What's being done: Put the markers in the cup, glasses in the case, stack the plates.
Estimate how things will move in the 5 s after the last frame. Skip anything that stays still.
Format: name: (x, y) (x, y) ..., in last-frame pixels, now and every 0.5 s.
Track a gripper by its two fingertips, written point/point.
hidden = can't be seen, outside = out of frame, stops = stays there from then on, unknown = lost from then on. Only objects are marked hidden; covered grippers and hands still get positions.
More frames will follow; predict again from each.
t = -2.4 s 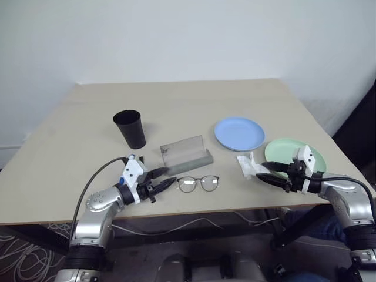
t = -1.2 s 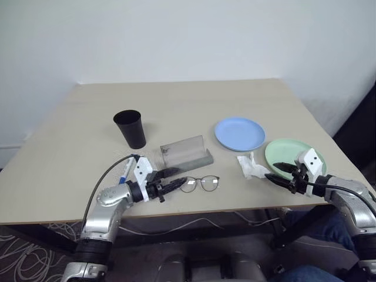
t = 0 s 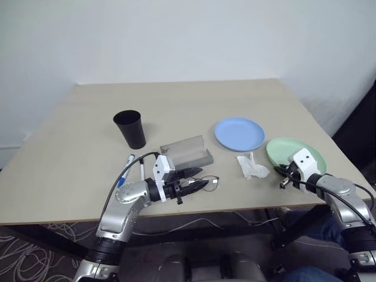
green plate: (296, 158) (284, 131) (252, 124) (243, 133) (239, 132) stops
crumpled white tissue: (252, 166) (252, 166) (252, 166) (252, 166) (252, 166) (250, 166) (245, 162) (239, 139) stops
left gripper: (203, 170)/(210, 181) (202, 168)/(208, 180) (199, 166)/(207, 177) (198, 165)/(205, 176) (199, 163)/(207, 174) (199, 163)/(207, 174) (199, 163)/(206, 175) (199, 162)/(206, 173) (197, 163)/(205, 173) (193, 161)/(198, 172) (197, 165)/(198, 177)
right gripper: (278, 164)/(274, 168) (266, 142)/(262, 145) (239, 136)/(236, 140) (234, 138)/(230, 147) (244, 149)/(240, 159) (250, 157)/(244, 166) (248, 155)/(244, 157) (243, 132)/(240, 135) (248, 120)/(239, 129) (243, 138)/(237, 151) (231, 154)/(227, 168)

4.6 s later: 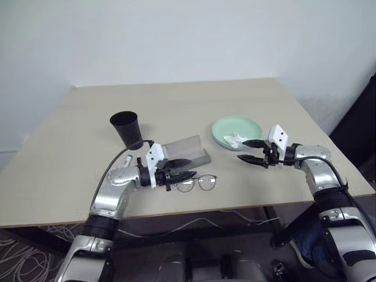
dark-framed glasses: (197, 183) (197, 183) (197, 183) (197, 182) (197, 183) (196, 179) (196, 162) (196, 144) (193, 141) (190, 151) (189, 155)
left gripper: (192, 161)/(197, 172) (198, 166)/(198, 179) (199, 177)/(197, 183) (201, 178)/(199, 184) (201, 175)/(198, 185) (201, 171)/(197, 182) (199, 155)/(198, 163) (198, 140)/(198, 144) (193, 137)/(194, 140) (191, 147)/(191, 150) (190, 153)/(191, 156)
right gripper: (242, 143)/(237, 156) (228, 156)/(225, 170) (225, 162)/(221, 176) (224, 163)/(219, 177) (222, 164)/(217, 178) stops

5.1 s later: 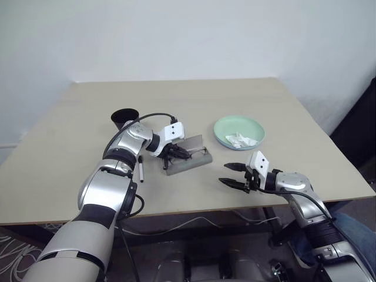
gray glasses case: (186, 155) (187, 157) (187, 157) (188, 158) (189, 159) (189, 162) stops
left gripper: (190, 155)/(191, 157) (189, 157)/(190, 161) (192, 147)/(194, 156) (186, 142)/(189, 149) (179, 143)/(180, 146) (184, 150)/(185, 153) (172, 150)/(174, 151) (143, 150)/(153, 149) (130, 153)/(153, 153) (130, 155)/(152, 154) (129, 156)/(152, 155)
right gripper: (224, 166)/(219, 179) (223, 166)/(218, 179) (224, 168)/(219, 181) (228, 159)/(222, 172) (233, 147)/(226, 162) (232, 147)/(226, 161) (229, 149)/(222, 163) (226, 151)/(221, 166) stops

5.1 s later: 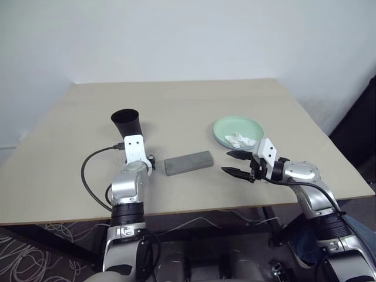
black-capped marker: hidden hidden hidden (128, 79) (126, 90) (125, 99) hidden hidden hidden hidden hidden
left gripper: (129, 156)/(152, 156) (142, 141)/(146, 141) (142, 96)/(147, 96) (127, 66)/(132, 67) (125, 78)/(130, 79) (123, 88)/(128, 88) (122, 84)/(136, 89) (122, 80)/(143, 90) (110, 91)/(133, 99) (96, 104)/(119, 110) (99, 135)/(122, 139)

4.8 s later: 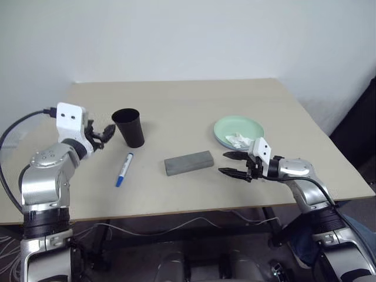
blue-capped marker: (125, 170) (125, 170) (125, 170) (125, 170) (125, 170) (133, 172) (130, 172) (130, 172) (133, 171) (149, 124) (139, 101)
left gripper: (92, 120)/(115, 125) (111, 157)/(133, 160) (120, 156)/(142, 158) (120, 156)/(142, 159) (125, 156)/(133, 156) (158, 143)/(163, 145) (132, 148)/(150, 149) (128, 157)/(145, 159) (133, 158)/(141, 159) (150, 108)/(158, 110) (140, 86)/(148, 88)

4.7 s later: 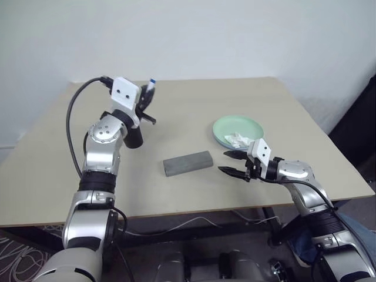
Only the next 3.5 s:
blue-capped marker: (145, 102) (136, 101) (128, 101) hidden hidden (121, 126) stops
left gripper: (146, 86)/(154, 88) (136, 87)/(144, 88) (126, 88)/(133, 89) (120, 82)/(141, 88) (135, 85)/(157, 94) (151, 115)/(168, 128) (159, 155)/(171, 172) (163, 156)/(177, 173)
right gripper: (223, 153)/(218, 167) (224, 155)/(219, 169) (226, 157)/(220, 170) (226, 156)/(220, 170) (226, 156)/(220, 169) (233, 154)/(227, 168) (256, 153)/(249, 165) (274, 156)/(266, 167)

